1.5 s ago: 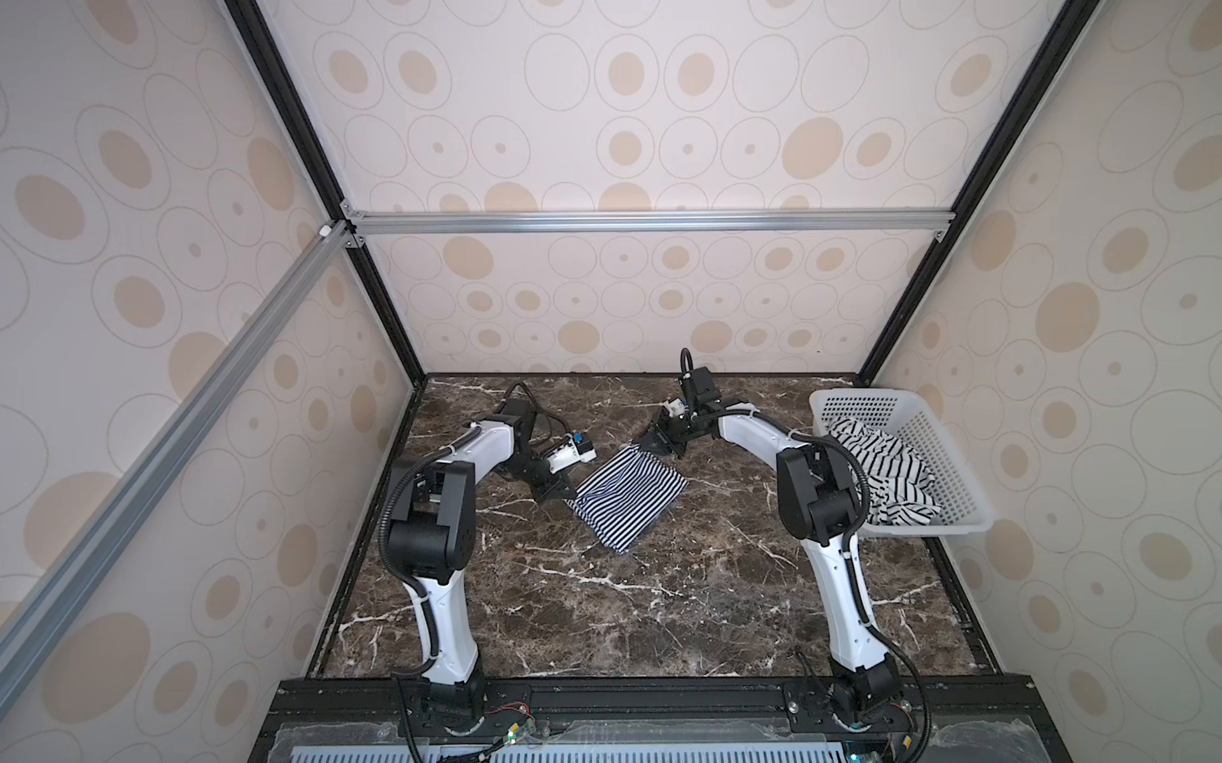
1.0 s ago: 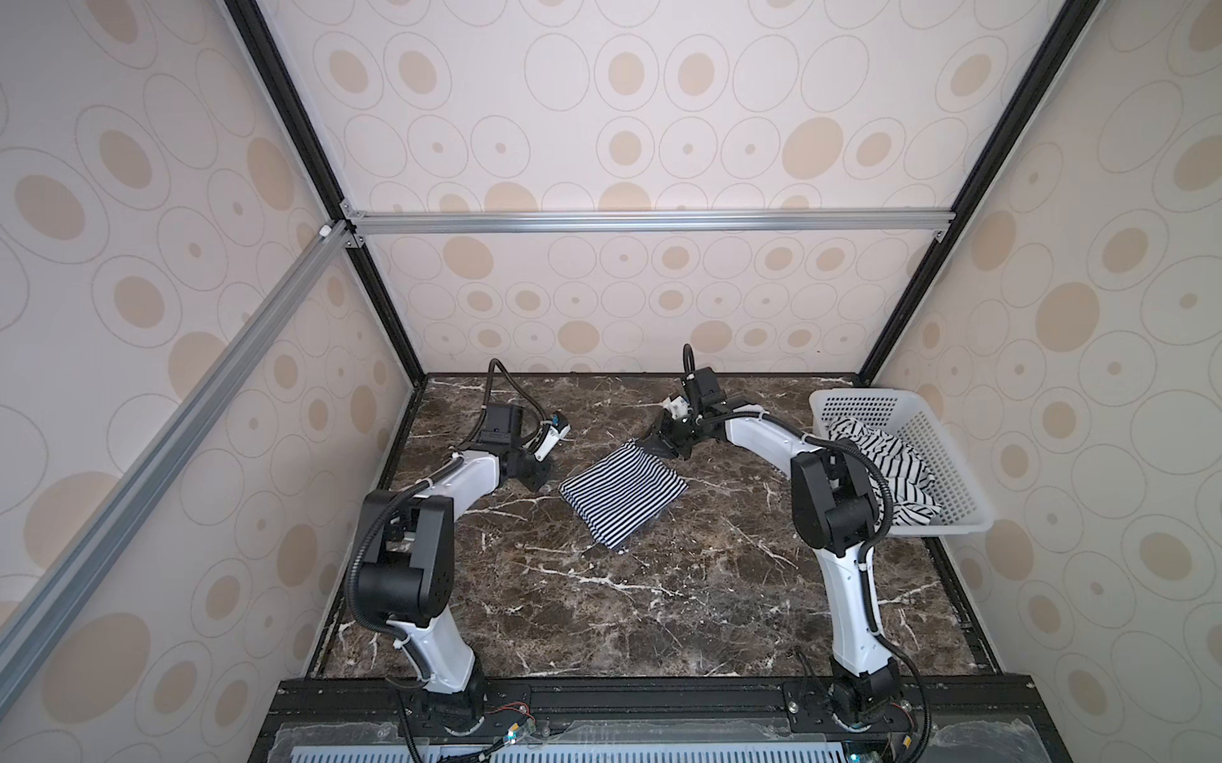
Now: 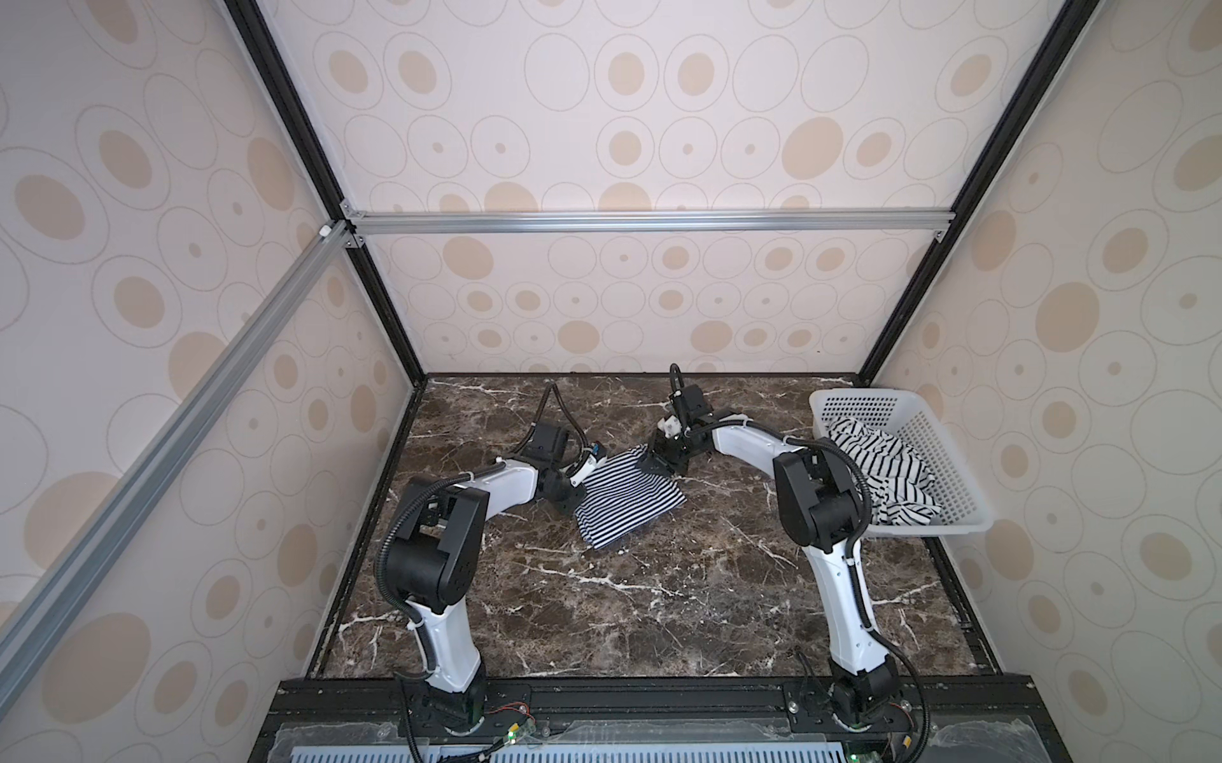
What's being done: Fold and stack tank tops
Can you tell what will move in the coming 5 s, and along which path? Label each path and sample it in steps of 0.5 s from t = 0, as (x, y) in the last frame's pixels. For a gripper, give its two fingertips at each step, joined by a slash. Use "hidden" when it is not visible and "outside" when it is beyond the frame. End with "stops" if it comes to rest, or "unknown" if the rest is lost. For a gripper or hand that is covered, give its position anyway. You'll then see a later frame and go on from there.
navy thin-striped tank top: (626, 496) (617, 485) (607, 475) (576, 483) (564, 486) (563, 484) (532, 481) (521, 480) (533, 483) (505, 483) (472, 493)
robot's left gripper: (576, 491)/(582, 497) (562, 467)/(568, 474) (560, 443)/(572, 453) (559, 442)/(574, 453) (594, 469)/(606, 482) (605, 483)/(617, 496) (568, 494)/(580, 505) (573, 489)/(585, 501) (579, 470)/(591, 481) (544, 458)/(558, 467) (512, 473)/(527, 481)
robot's right gripper: (638, 465)/(643, 469) (656, 472)/(663, 476) (652, 469)/(660, 473) (618, 489)/(626, 492) (650, 500)/(660, 504) (675, 509)/(686, 514) stops

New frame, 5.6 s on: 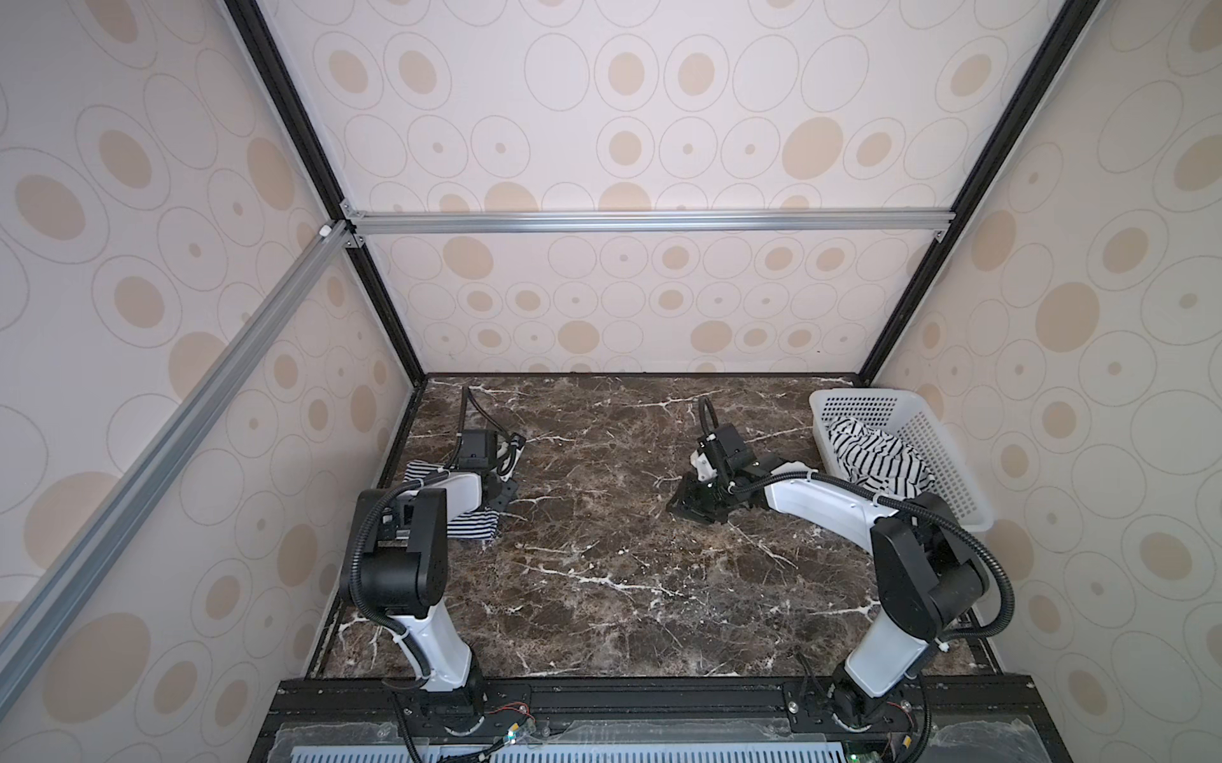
white tank top with black stripes: (884, 473) (884, 473) (884, 473) (884, 473) (884, 473) (883, 473) (882, 456) (857, 439) (778, 419) (701, 439) (678, 526)
robot's left gripper: (489, 482)/(504, 490) (475, 488)/(491, 495) (496, 464)/(513, 471) (552, 472)/(575, 491) (558, 482)/(581, 504) (559, 487)/(582, 508) (558, 486)/(582, 507) (559, 485)/(582, 505) (559, 486)/(583, 506) (554, 480)/(578, 500) (560, 496)/(583, 516)
robot's right gripper: (669, 507)/(680, 511) (671, 503)/(682, 508) (724, 447)/(751, 460) (839, 423)/(884, 447) (874, 464)/(916, 492) (872, 479)/(906, 505) (888, 465)/(889, 465) (852, 403)/(853, 403) (796, 382)/(796, 383) (708, 415)/(709, 415) (669, 514)/(679, 517)

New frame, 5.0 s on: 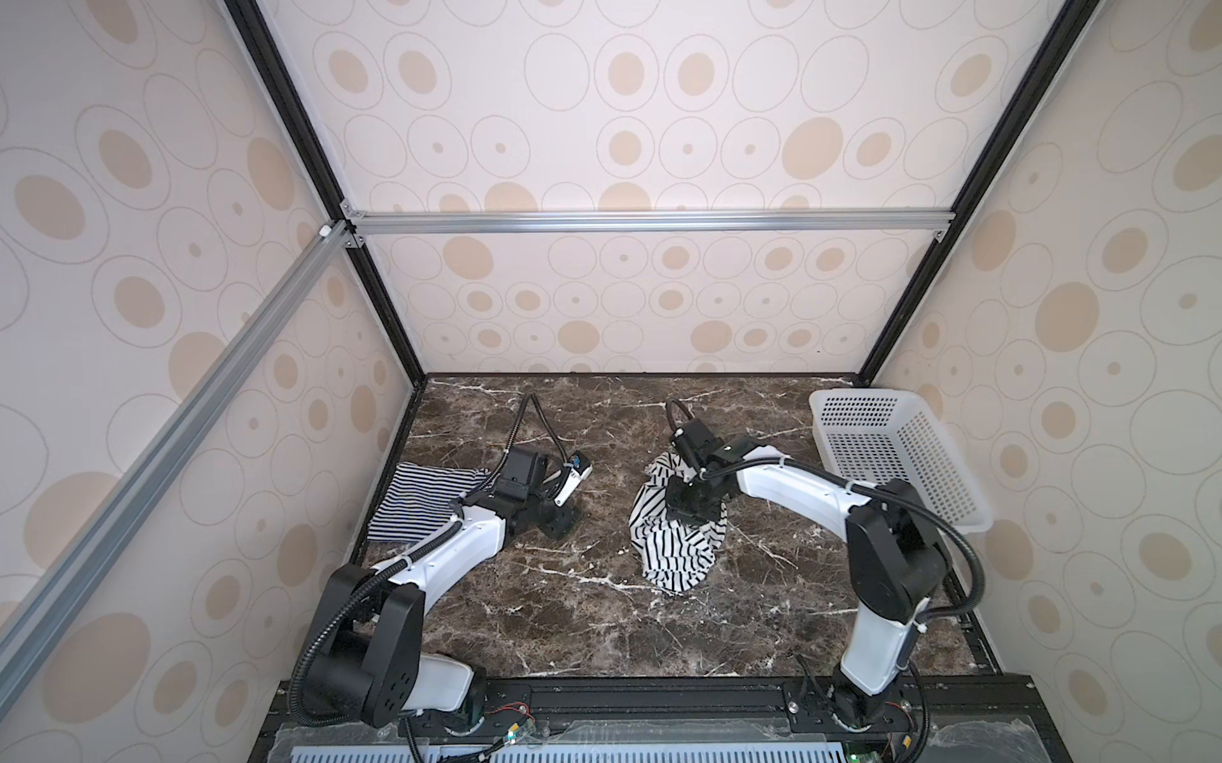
white tank top with black stripes: (678, 526) (626, 492) (627, 489) (628, 485) (625, 483) (621, 465) (629, 444) (652, 424) (754, 425) (712, 507) (674, 515)
robot's left gripper: (560, 496)/(583, 516) (568, 498)/(590, 520) (566, 498)/(589, 520) (576, 507)/(581, 513) (570, 495)/(570, 495) (572, 471)/(572, 471) (569, 348)/(569, 348) (590, 317)/(590, 317) (612, 302)/(612, 302) (572, 398)/(583, 406) (545, 464)/(557, 473)
robot's right gripper: (669, 514)/(679, 517) (618, 470)/(630, 476) (667, 489)/(684, 495) (666, 510)/(682, 516) (646, 517)/(662, 523) (639, 485)/(639, 485) (683, 367)/(683, 367) (727, 346)/(727, 346) (750, 323)/(750, 323) (627, 416)/(627, 416) (589, 437)/(611, 440)

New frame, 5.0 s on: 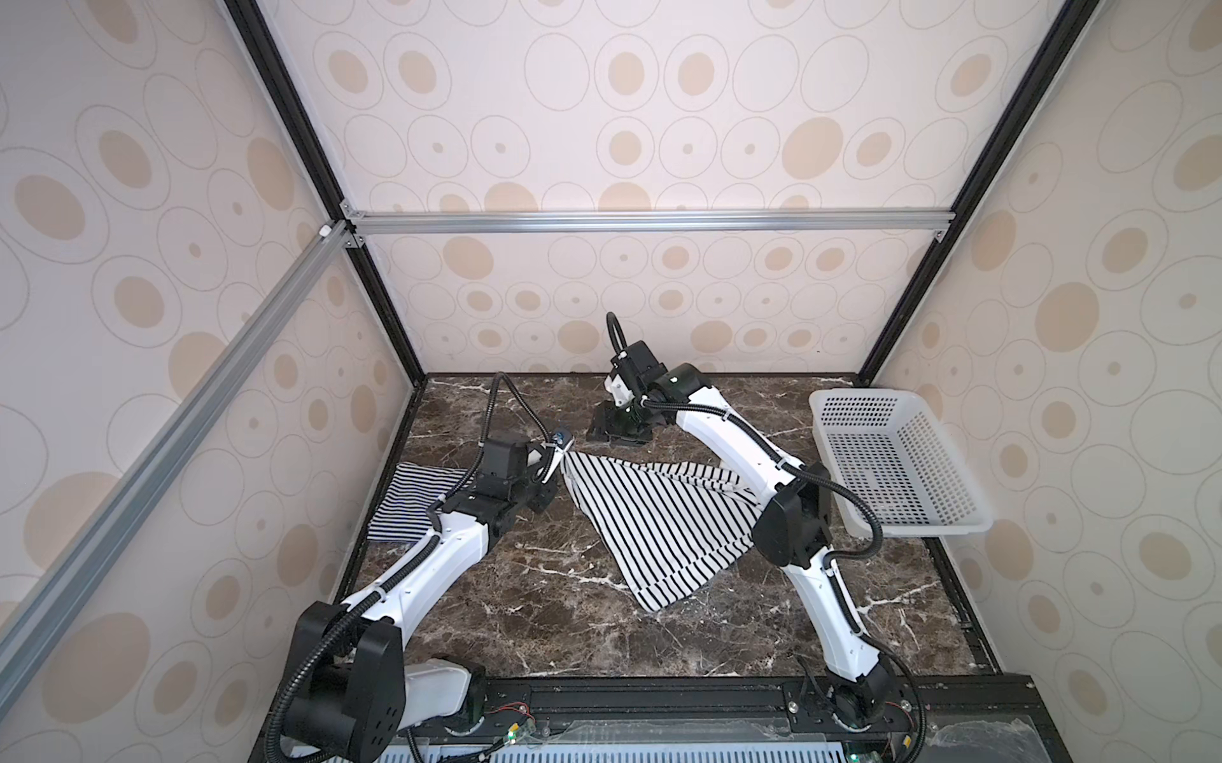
robot's left gripper: (545, 464)/(557, 473) (544, 482)/(556, 492) (531, 493)/(547, 505) (512, 496)/(530, 506) (509, 498)/(527, 508) (511, 502)/(529, 513) (513, 503)/(531, 513) (515, 504)/(533, 514) stops
robot's right gripper: (589, 437)/(611, 440) (645, 538)/(667, 527) (645, 603)/(663, 586) (638, 605)/(656, 588) (640, 595)/(655, 580) (641, 589)/(654, 576) (644, 580)/(655, 568) (652, 575)/(661, 565) (657, 573)/(666, 564) (653, 584)/(664, 573) (654, 574)/(662, 566)

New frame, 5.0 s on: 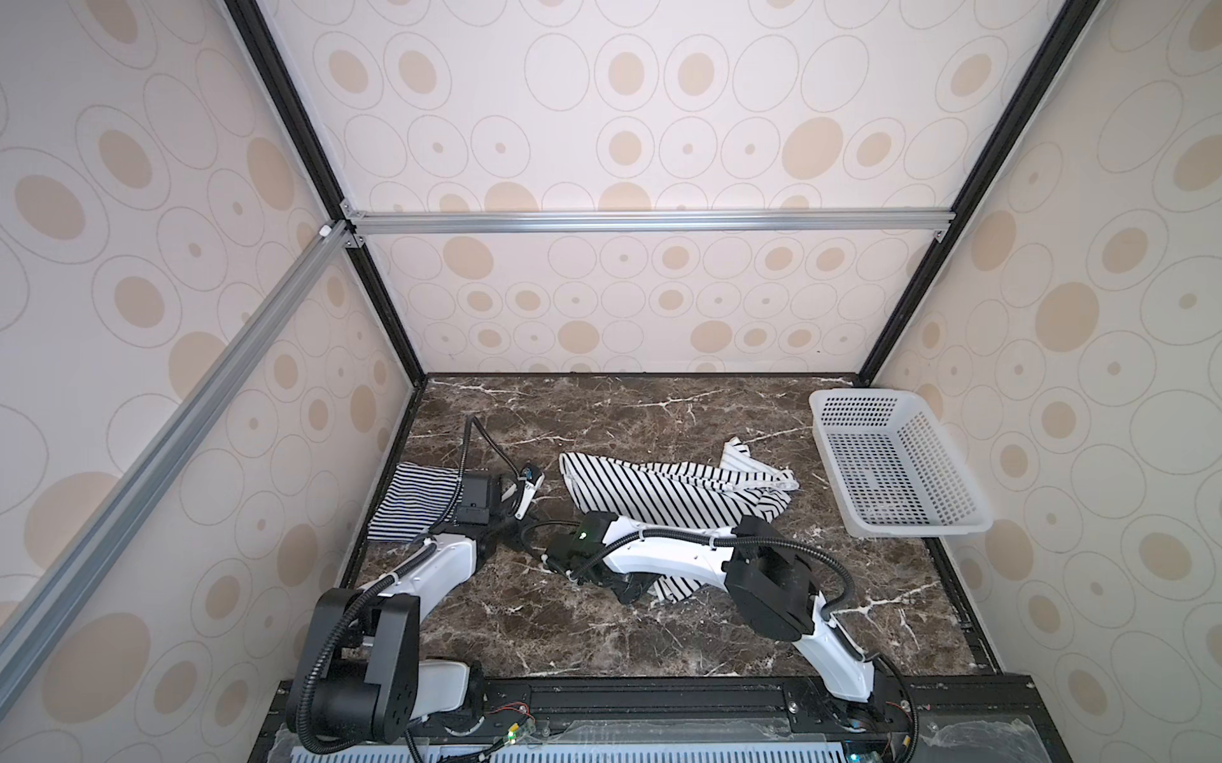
white tank top with black stripes: (674, 515) (674, 515) (673, 509) (672, 493) (673, 480) (678, 479) (684, 477) (687, 477) (689, 472) (658, 451) (635, 438)
robot's left gripper: (520, 511)/(537, 520) (520, 511)/(538, 520) (522, 511)/(541, 521) (536, 501)/(553, 509) (542, 491)/(559, 497) (551, 471)/(566, 475) (554, 473)/(568, 476) (559, 476)/(572, 481) (568, 491)/(568, 491) (549, 406)/(549, 406) (519, 384)/(519, 384)
robot's right gripper: (654, 574)/(662, 566) (654, 572)/(660, 566) (660, 566)/(660, 566) (648, 472)/(648, 472) (664, 446)/(664, 446) (671, 445)/(671, 445) (682, 439)/(682, 439) (699, 429)/(699, 429) (721, 425)/(721, 425) (741, 414)/(741, 414) (745, 387)/(745, 387)

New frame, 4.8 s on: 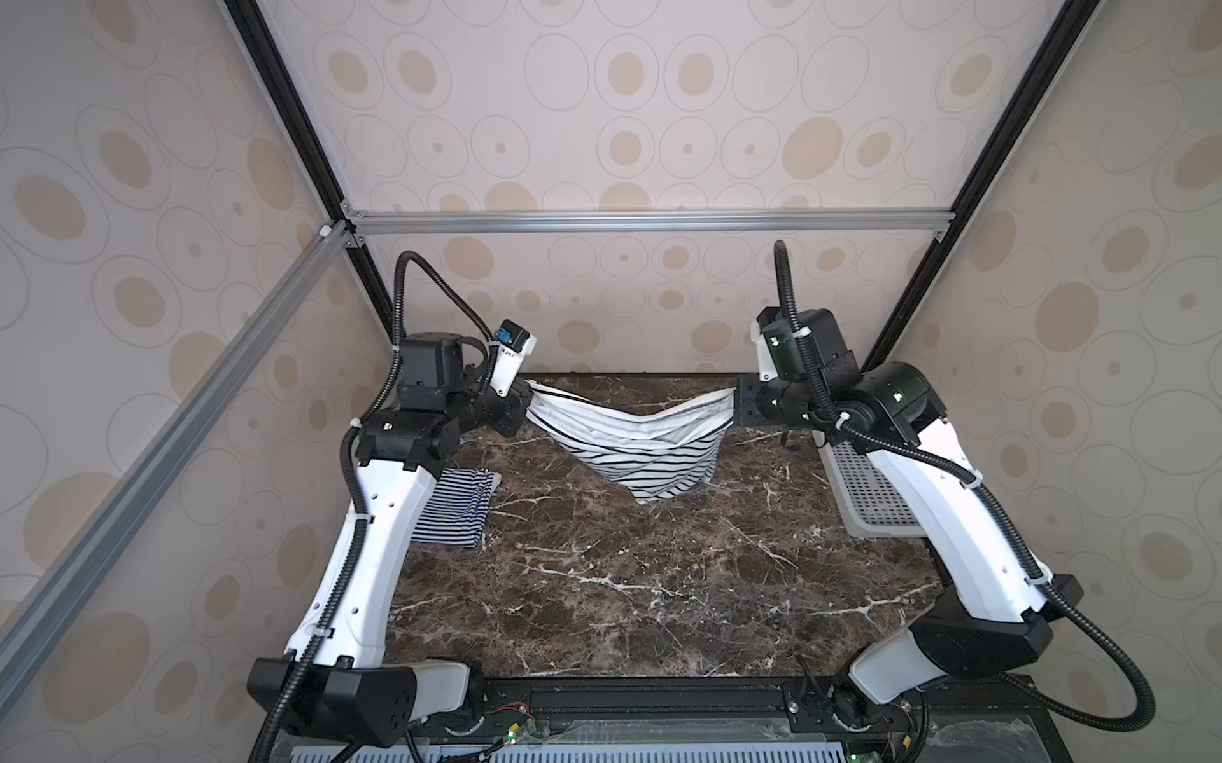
white tank top with black stripes: (640, 439) (629, 436) (619, 434) (628, 424) (626, 378) (615, 364) (626, 457) (630, 491) (631, 505) (633, 513) (636, 519)
robot's left gripper: (534, 389)/(534, 390) (486, 344)/(486, 344) (453, 333)/(453, 333) (479, 310)/(479, 310) (522, 305)/(522, 305) (479, 328)/(480, 328) (513, 504)/(513, 504) (510, 554)/(510, 554) (510, 570)/(510, 570) (518, 586)/(520, 590) (523, 595)/(526, 606)
robot's right gripper: (741, 393)/(741, 393) (759, 367)/(759, 367) (783, 350)/(783, 350) (779, 318)/(779, 318) (749, 313)/(749, 313) (739, 338)/(739, 338) (730, 496)/(730, 496) (725, 562)/(725, 562) (739, 598)/(739, 598) (742, 610)/(742, 610) (744, 615)/(746, 615)

